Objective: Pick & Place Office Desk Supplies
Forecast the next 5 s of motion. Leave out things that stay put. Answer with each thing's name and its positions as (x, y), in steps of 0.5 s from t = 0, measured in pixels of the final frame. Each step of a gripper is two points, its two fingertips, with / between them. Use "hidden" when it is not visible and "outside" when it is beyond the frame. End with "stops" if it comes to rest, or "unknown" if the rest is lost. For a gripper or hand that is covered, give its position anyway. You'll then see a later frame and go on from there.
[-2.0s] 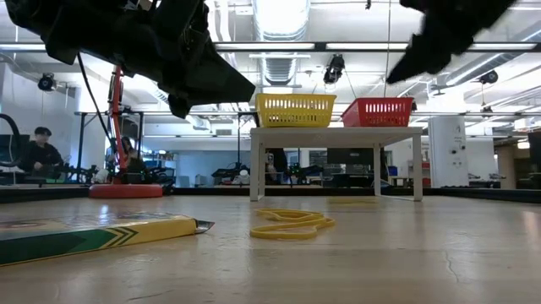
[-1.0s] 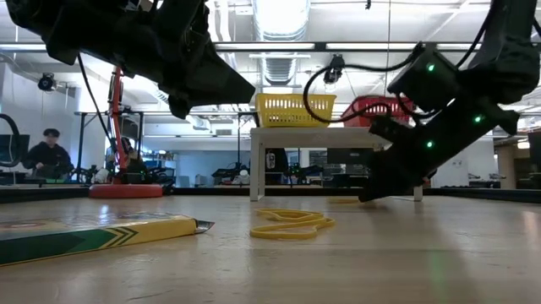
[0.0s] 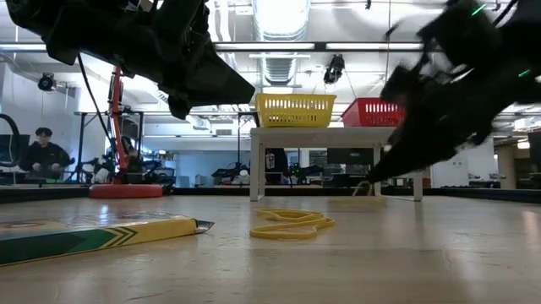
yellow rubber band: (358, 192) (365, 200) (369, 203) (366, 201) (355, 193) hidden hidden hidden (311, 52) (293, 78) (291, 97)
robot's right gripper: (367, 183)/(367, 183) (376, 114)/(376, 114) (381, 190)/(385, 187) (381, 211)/(384, 209) (378, 191)/(378, 191) (359, 29)/(359, 29) outside outside (304, 48)/(304, 48) (289, 75)/(289, 75) (292, 88)/(294, 88)

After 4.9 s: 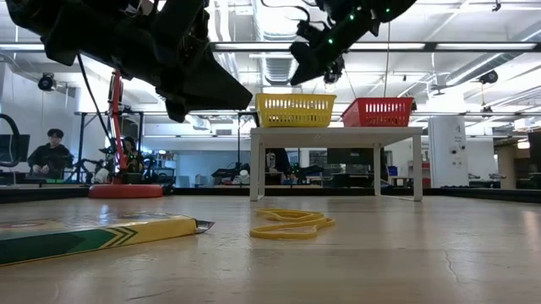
yellow rubber band: (289, 215) (289, 215) (289, 215) (289, 215) (289, 215) (292, 215) (294, 27) (292, 35) (287, 84) (285, 97) hidden
robot's left gripper: (248, 105)/(251, 98) (248, 105)/(251, 99) (250, 98)/(250, 91) (285, 156)/(284, 154) (270, 211)/(262, 216) (267, 216)/(267, 216) (295, 1)/(295, 1) (288, 14)/(288, 14) (284, 68)/(284, 68) (279, 92)/(281, 93) (265, 73)/(270, 70)
robot's right gripper: (290, 84)/(291, 84) (305, 40)/(307, 44) outside (400, 46)/(399, 50) (394, 47)/(393, 51) (393, 49)/(392, 52) (390, 51)/(390, 54) (385, 55)/(385, 58) (383, 57)/(384, 59) stops

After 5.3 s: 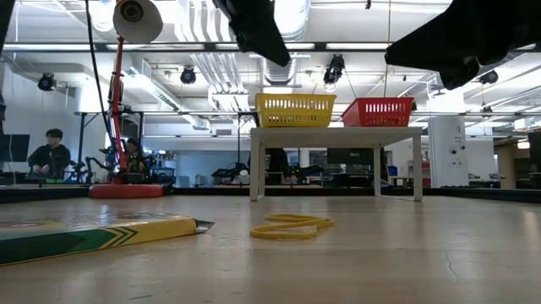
yellow rubber band: hidden hidden hidden hidden (489, 226) (477, 226) (463, 226) (454, 224) (448, 224) (440, 223) (400, 219)
small yellow and green crayon box: hidden hidden hidden hidden (506, 220) (484, 218) (456, 215) (433, 213) (419, 212) (412, 212) (375, 210)
robot's left gripper: (285, 65)/(286, 60) (295, 95)/(292, 89) (286, 115)/(287, 108) (289, 111)/(290, 105) (289, 112)/(290, 106) (290, 110)/(291, 104) (291, 109)/(294, 101) (292, 109)/(296, 102) (294, 131)/(298, 125) (300, 137)/(306, 131) (297, 142)/(300, 135)
robot's right gripper: (387, 56)/(386, 60) outside/(523, 152) outside outside outside (416, 150)/(416, 151) outside (380, 200)/(377, 198) (460, 163)/(455, 163) (424, 208)/(420, 207) (339, 137)/(339, 137)

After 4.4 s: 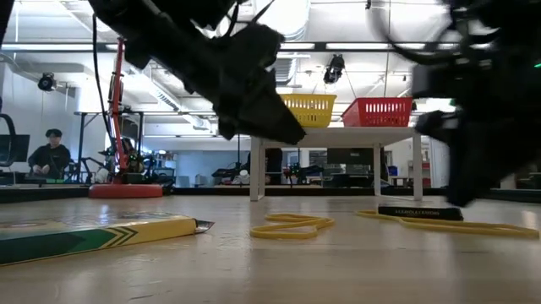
yellow rubber band: (448, 224) (408, 220) (372, 216) (356, 217) (340, 217) stops
small yellow and green crayon box: (419, 212) (382, 210) (352, 209) (349, 209) (347, 209) (352, 205) (357, 201) (358, 192) (342, 115) (319, 68) (297, 70)
robot's left gripper: (297, 142)/(303, 136) (297, 137)/(302, 131) (319, 185)/(321, 180) (315, 205)/(319, 202) (297, 169)/(298, 165) (287, 200)/(287, 200) (306, 214)/(306, 214) (306, 213)/(306, 213) (285, 148)/(285, 147) (239, 65)/(239, 65) (233, 76)/(233, 76)
robot's right gripper: (458, 207)/(453, 205) (325, 135)/(324, 134) (367, 182)/(368, 182) (389, 208)/(390, 208) (392, 186)/(394, 188) (384, 195)/(393, 206) (381, 191)/(393, 213) (373, 180)/(381, 197) (371, 148)/(371, 150) (336, 41)/(337, 44) (306, 67)/(307, 69)

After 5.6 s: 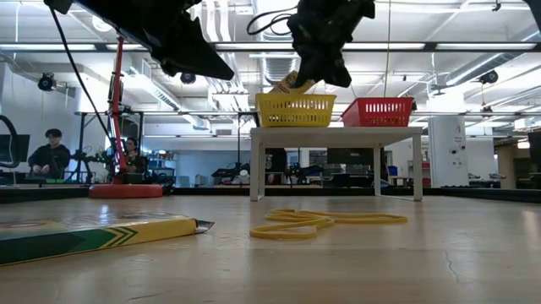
yellow rubber band: (341, 217) (341, 217) (341, 217) (341, 217) (341, 217) (341, 217) (350, 203) (353, 154) (324, 34) (295, 69) hidden
small yellow and green crayon box: (292, 88) (289, 101) hidden hidden hidden hidden hidden hidden hidden hidden hidden
robot's left gripper: (233, 76)/(233, 75) (233, 76)/(233, 76) (232, 77)/(233, 76) (232, 77)/(233, 76) (232, 76)/(233, 76) (232, 76)/(233, 76) (232, 79)/(232, 78) (228, 90)/(228, 89) stops
robot's right gripper: (297, 88)/(299, 90) (302, 78)/(310, 88) (316, 46)/(321, 54) (380, 24)/(373, 35) (388, 155)/(376, 161) (399, 246)/(368, 229) (403, 235)/(393, 230) (386, 138)/(386, 138) outside (289, 33)/(289, 33) (296, 97)/(297, 97)

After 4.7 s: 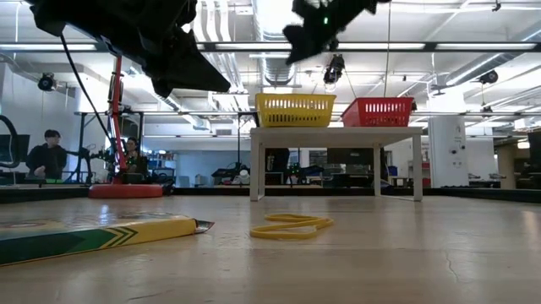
yellow rubber band: (292, 226) (292, 226) (292, 226) (292, 226) (292, 226) (292, 226) (309, 201) (305, 57) (292, 67) (289, 105) hidden
robot's left gripper: (229, 87)/(230, 87) (229, 87)/(230, 86) (229, 87)/(230, 86) (229, 87)/(230, 86) (231, 84)/(232, 83) (231, 83)/(232, 82) (231, 84)/(232, 83) (234, 98)/(235, 97) (237, 92)/(237, 92) stops
robot's right gripper: (286, 62)/(286, 62) (301, 96)/(304, 95) (306, 49)/(311, 53) (339, 71)/(334, 82) (348, 166)/(328, 170) (338, 220)/(302, 221) (338, 215)/(337, 215) (299, 12)/(299, 12) (291, 50)/(291, 50) (287, 98)/(288, 98) (299, 55)/(301, 57)

